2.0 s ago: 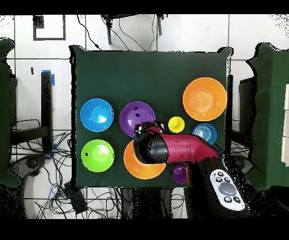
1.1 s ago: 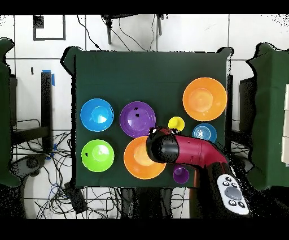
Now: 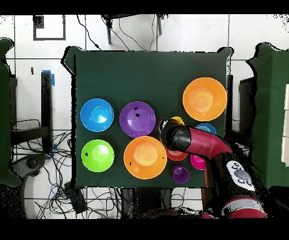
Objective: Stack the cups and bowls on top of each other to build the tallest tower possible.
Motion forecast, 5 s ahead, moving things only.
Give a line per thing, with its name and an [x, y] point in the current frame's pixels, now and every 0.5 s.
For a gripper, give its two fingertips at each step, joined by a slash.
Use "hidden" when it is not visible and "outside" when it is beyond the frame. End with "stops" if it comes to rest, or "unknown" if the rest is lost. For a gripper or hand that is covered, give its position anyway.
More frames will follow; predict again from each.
small yellow cup: [176, 125] [177, 125] [179, 125] [182, 125] [184, 122] hidden hidden hidden hidden [171, 82] hidden
gripper: [168, 122]/[176, 125] [169, 121]/[177, 124] [170, 122]/[178, 125] [175, 122]/[175, 122] [177, 119]/[177, 119] [176, 112]/[176, 112] [170, 103]/[170, 103] [163, 93]/[163, 93] [163, 90]/[163, 90] [167, 81]/[167, 81] [164, 77]/[164, 77]

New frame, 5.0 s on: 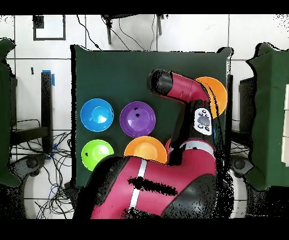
gripper: [164, 77]/[164, 77] [162, 77]/[162, 77] [159, 76]/[167, 79] [159, 76]/[167, 79] [162, 75]/[171, 78] [171, 78]/[179, 82] [179, 88]/[187, 92] [181, 96]/[189, 100] [181, 99]/[188, 103] stops

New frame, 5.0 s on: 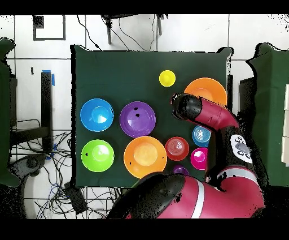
gripper: [179, 98]/[187, 102] [180, 96]/[188, 99] [180, 94]/[188, 98] [179, 95]/[186, 97] [181, 97]/[181, 97] [181, 97]/[181, 97] [177, 95]/[185, 98] stops

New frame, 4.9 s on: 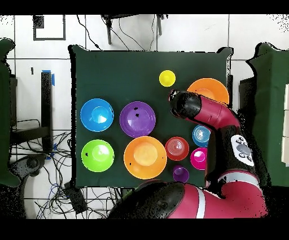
gripper: [178, 95]/[186, 98] [178, 95]/[186, 98] [178, 96]/[186, 99] [179, 98]/[187, 101] [182, 101]/[190, 103] [188, 99]/[188, 100] [187, 99]/[189, 99] [184, 98]/[192, 100] stops

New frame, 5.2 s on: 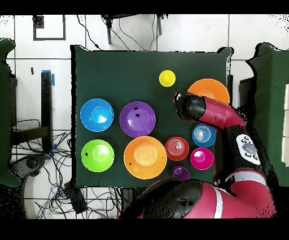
large orange bowl: [208, 101] [207, 100] [206, 100] [206, 100] [206, 98] [205, 98] [206, 99] [209, 100] [217, 99] [221, 98] [223, 95]
gripper: [182, 96]/[190, 99] [185, 97]/[185, 97] [185, 97]/[185, 97] [186, 96]/[186, 96] [189, 92]/[189, 92] [190, 93]/[190, 93] [192, 93]/[192, 93] [200, 92]/[200, 92] [209, 93]/[209, 93] [213, 91]/[213, 91] [216, 86]/[216, 86]

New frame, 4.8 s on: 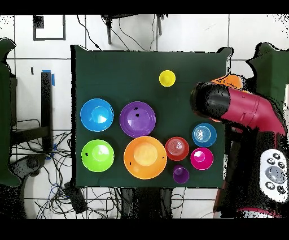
large orange bowl: [223, 98] [222, 92] [215, 86] [205, 84] [192, 78] [177, 75] [170, 71] [161, 67] [144, 59] [130, 49] [128, 46]
gripper: [216, 88]/[216, 88] [215, 82]/[215, 82] [209, 75]/[209, 75] [200, 73]/[200, 73] [185, 67]/[185, 67] [169, 66]/[169, 66] [161, 61]/[161, 61] [151, 56]/[151, 56] [133, 45]/[133, 45] [118, 32]/[118, 32] [121, 31]/[121, 31]

